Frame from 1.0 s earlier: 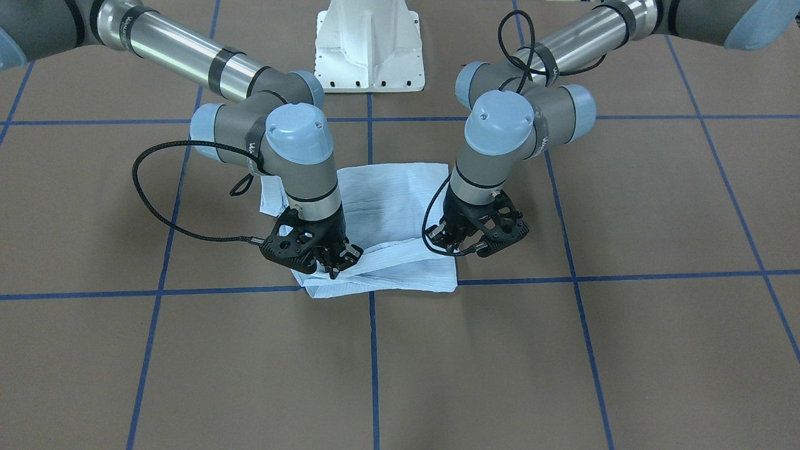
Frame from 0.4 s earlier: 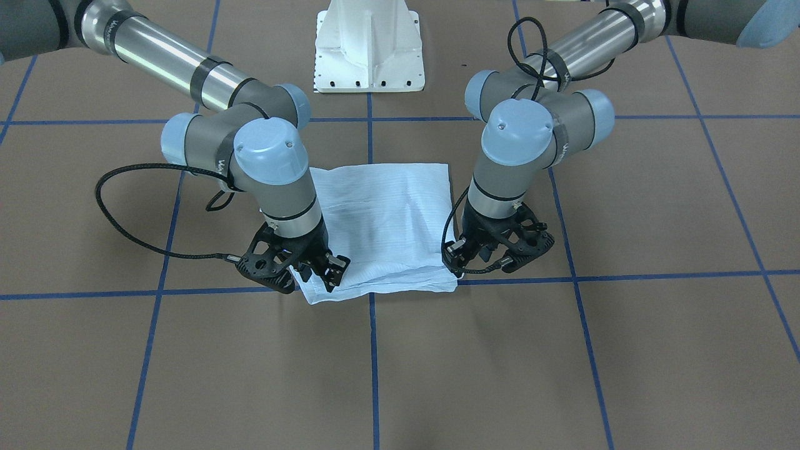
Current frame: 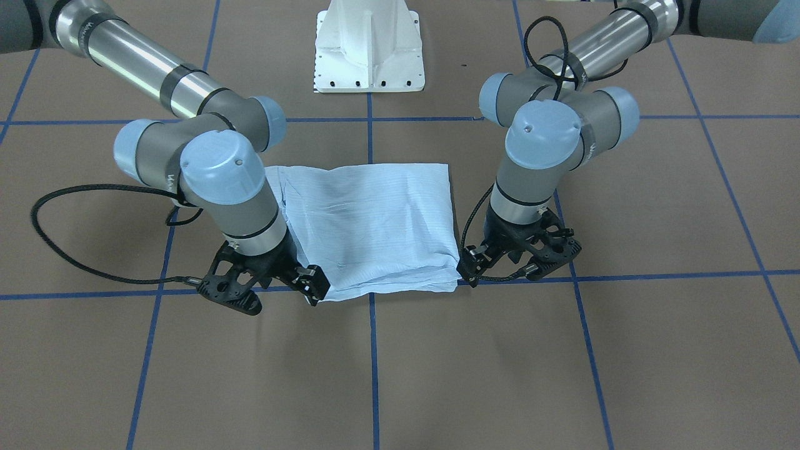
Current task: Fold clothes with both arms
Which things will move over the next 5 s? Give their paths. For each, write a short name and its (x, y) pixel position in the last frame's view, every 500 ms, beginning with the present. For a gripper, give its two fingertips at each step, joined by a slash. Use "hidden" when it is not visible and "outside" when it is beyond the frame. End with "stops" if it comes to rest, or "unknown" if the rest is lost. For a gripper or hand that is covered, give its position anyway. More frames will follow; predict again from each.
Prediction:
robot's left gripper: (514, 262)/(475, 282) (601, 244)/(552, 253) (760, 228)/(700, 227) outside/(791, 186) outside/(798, 179) outside/(795, 167) outside outside outside stops
robot's right gripper: (308, 303)/(264, 288) (164, 314)/(108, 307) outside outside outside outside outside outside outside outside outside

